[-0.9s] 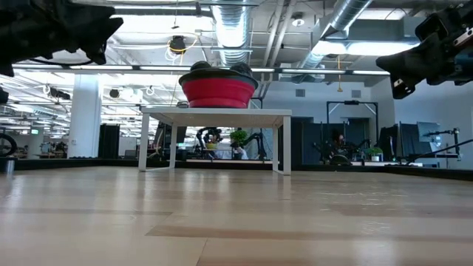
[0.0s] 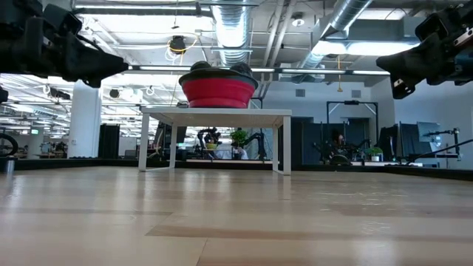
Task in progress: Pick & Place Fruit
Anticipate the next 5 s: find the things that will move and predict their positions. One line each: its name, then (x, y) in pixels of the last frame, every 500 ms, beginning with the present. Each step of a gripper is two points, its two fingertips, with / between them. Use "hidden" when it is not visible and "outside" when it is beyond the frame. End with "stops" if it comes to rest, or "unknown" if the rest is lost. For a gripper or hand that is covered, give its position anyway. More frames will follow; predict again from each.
robot's left gripper: (127, 68)/(123, 65) (127, 68)/(122, 64) (125, 66)/(121, 62) (122, 64)/(122, 64) (120, 62)/(120, 62) (120, 60)/(120, 60) stops

